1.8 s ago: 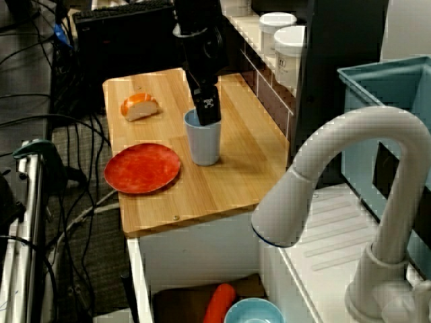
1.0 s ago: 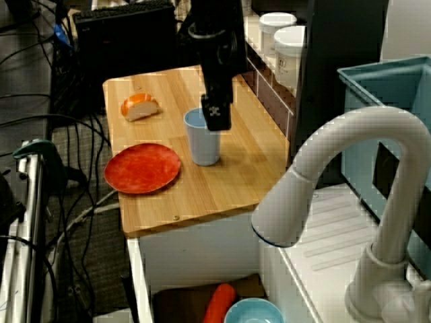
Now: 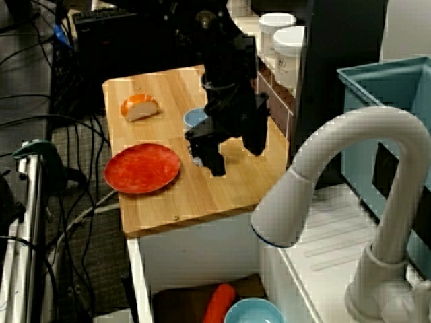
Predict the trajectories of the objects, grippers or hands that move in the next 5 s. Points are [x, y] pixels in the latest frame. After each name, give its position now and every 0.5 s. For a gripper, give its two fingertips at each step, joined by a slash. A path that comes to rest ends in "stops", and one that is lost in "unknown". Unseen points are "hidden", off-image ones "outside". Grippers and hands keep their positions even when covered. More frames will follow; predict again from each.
light blue cup: [203, 137] [203, 137] [202, 133] [197, 123] [193, 114] [190, 103] [192, 87] [191, 76] [181, 70] [175, 68] [174, 67]
black robot gripper: [219, 174]/[256, 153] [204, 176]/[242, 160] [193, 170]/[232, 158] [189, 153]/[226, 142] [185, 137]/[220, 125] [182, 120]/[215, 109] [185, 103]/[215, 94] [187, 93]/[214, 84] [178, 98]/[205, 91] [180, 97]/[205, 90] [182, 94]/[206, 88]

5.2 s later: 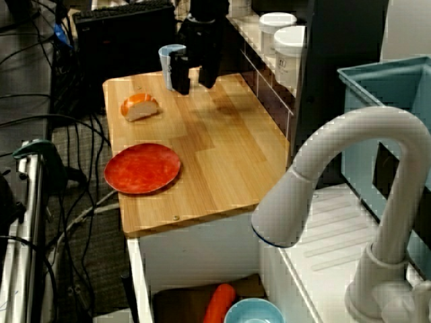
black robot gripper: [183, 94]/[207, 87] [178, 103]/[199, 94] [175, 109]/[193, 98] [168, 123]/[180, 106] [164, 126]/[172, 106] [161, 124]/[165, 104] [154, 122]/[156, 101] [142, 119]/[143, 99] [134, 115]/[136, 95] [131, 107]/[133, 88] [134, 108]/[135, 89]

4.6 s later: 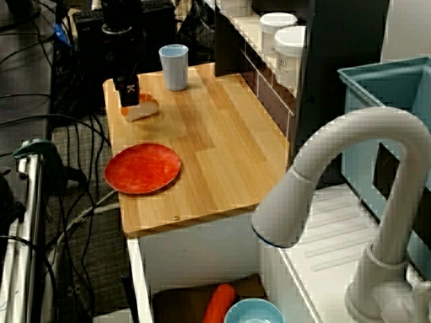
toy salmon sushi: [140, 107] [140, 107] [141, 108] [141, 108] [141, 108] [143, 109] [148, 104] [154, 99] [168, 91] [181, 80] [185, 71]
black robot gripper: [130, 105]/[133, 86] [134, 109]/[136, 90] [139, 113]/[139, 93] [141, 117]/[140, 98] [142, 122]/[141, 103] [143, 123]/[144, 109] [147, 118]/[148, 104] [154, 112]/[155, 99] [168, 104]/[169, 90] [181, 95]/[182, 81] [185, 85]/[186, 71]

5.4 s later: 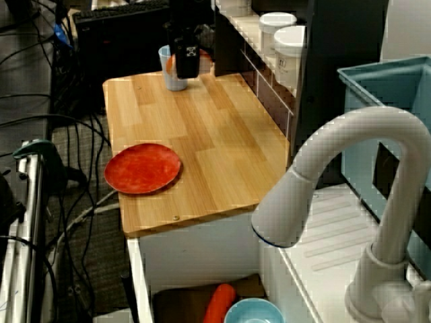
toy salmon sushi: [189, 63] [189, 55] [186, 43] [183, 33] [181, 30] [164, 39] [139, 67] [129, 102] [131, 137] [136, 146] [140, 155]
black robot gripper: [188, 77]/[189, 64] [187, 68]/[189, 56] [183, 57]/[186, 44] [178, 49]/[182, 35] [176, 46]/[180, 32] [158, 54]/[163, 40] [131, 83]/[137, 68] [121, 119]/[128, 102] [124, 153]/[131, 135] [128, 162]/[135, 144] [133, 171]/[139, 153]

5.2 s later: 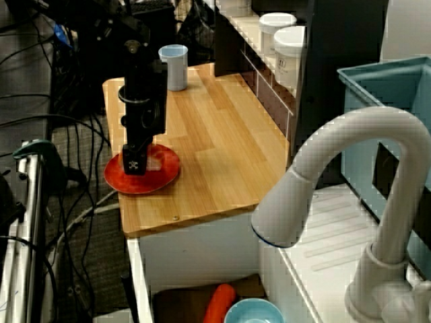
black robot gripper: [135, 174]/[141, 157] [133, 175]/[141, 147] [127, 156]/[136, 128] [131, 123]/[139, 98] [142, 94]/[148, 71] [152, 82]/[157, 60] [155, 74]/[160, 53] [157, 69]/[162, 49] [160, 63]/[164, 44] [164, 59]/[169, 40] [168, 61]/[172, 43]

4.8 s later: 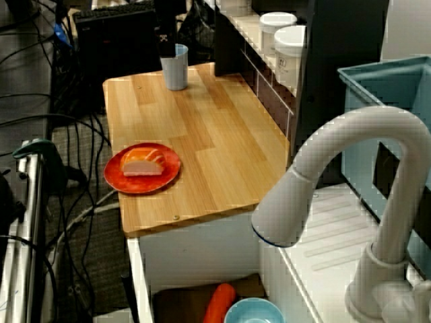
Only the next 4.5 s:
light blue cup: [174, 67] [174, 67] [174, 67] [175, 67] [178, 72] [183, 79] [187, 92] [188, 111] [187, 127] [185, 127]
black robot gripper: [168, 57]/[172, 39] [170, 65]/[174, 47] [173, 70]/[176, 51] [174, 69]/[176, 55] [176, 72]/[179, 59] [179, 78]/[184, 65] [182, 93]/[188, 79] [182, 114]/[188, 98] [181, 133]/[188, 115] [180, 127]/[188, 103]

